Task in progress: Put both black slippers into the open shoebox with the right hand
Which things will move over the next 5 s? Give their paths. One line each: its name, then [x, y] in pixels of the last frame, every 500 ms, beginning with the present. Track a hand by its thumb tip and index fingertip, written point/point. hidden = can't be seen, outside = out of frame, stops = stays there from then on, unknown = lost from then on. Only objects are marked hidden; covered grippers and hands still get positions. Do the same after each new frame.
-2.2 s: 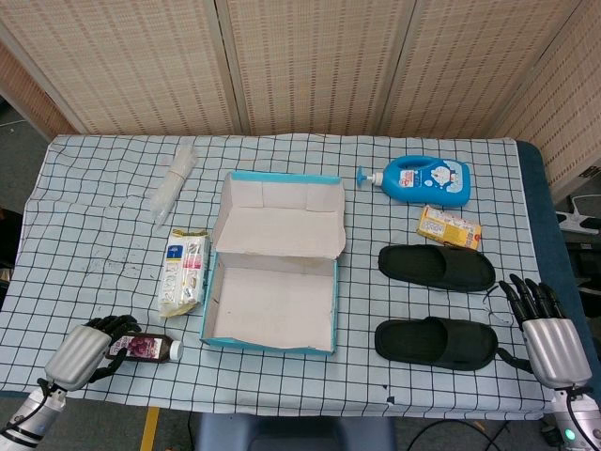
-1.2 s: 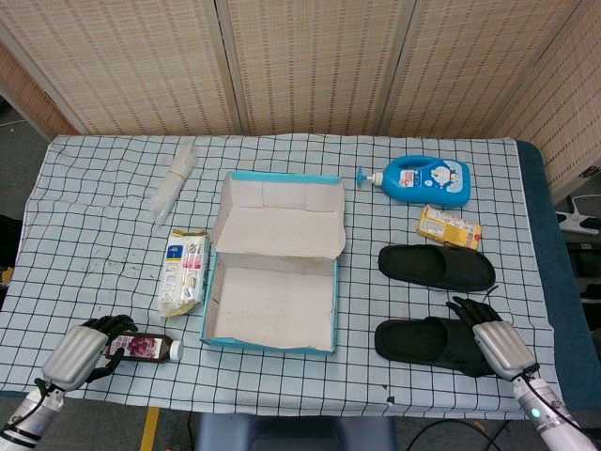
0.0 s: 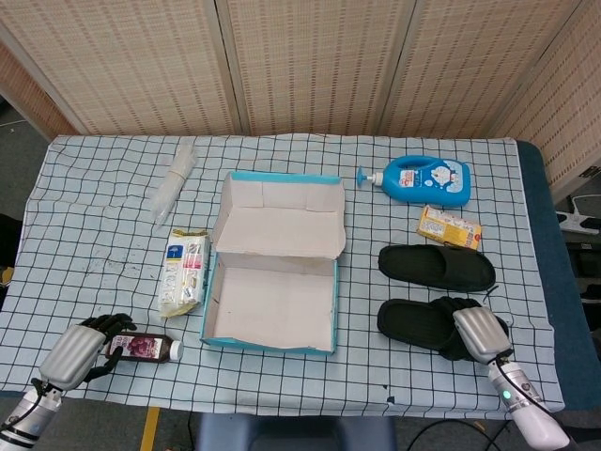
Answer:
black slipper: [443, 326] [403, 320] [324, 319] [274, 317] [275, 312] [274, 315] stops
right robot hand: [440, 353]/[431, 303] [404, 348]/[391, 293] [330, 348]/[309, 294] [280, 346]/[258, 294] [279, 339]/[261, 288] [279, 340]/[259, 287] [287, 337]/[265, 275] [339, 310]/[323, 246] [415, 288]/[405, 228] [433, 288]/[426, 232] [435, 288]/[430, 243]

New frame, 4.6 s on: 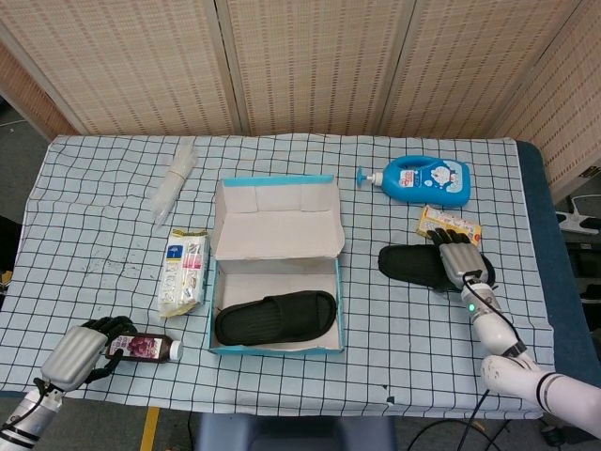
black slipper: [276, 319] [276, 319] [276, 319] [276, 319] [276, 319] [276, 319] [280, 320] [284, 322] [291, 324] [299, 322] [300, 320]
black slipper: [437, 268] [437, 268] [426, 254] [377, 259] [307, 269] [278, 284] [284, 284] [288, 286] [293, 295] [299, 293] [300, 291]
open teal shoebox: [277, 265] [277, 265] [277, 265] [277, 265] [277, 265] [278, 265] [285, 266] [291, 267] [296, 269] [302, 267] [302, 265]
right robot hand: [434, 288]/[428, 232] [436, 288]/[431, 245] [423, 282]/[420, 233] [383, 294]/[369, 238] [318, 306]/[298, 248] [285, 319]/[267, 265] [289, 318]/[272, 268] [293, 319]/[276, 271] [299, 328]/[280, 282] [305, 322]/[283, 273] [318, 314]/[298, 261]

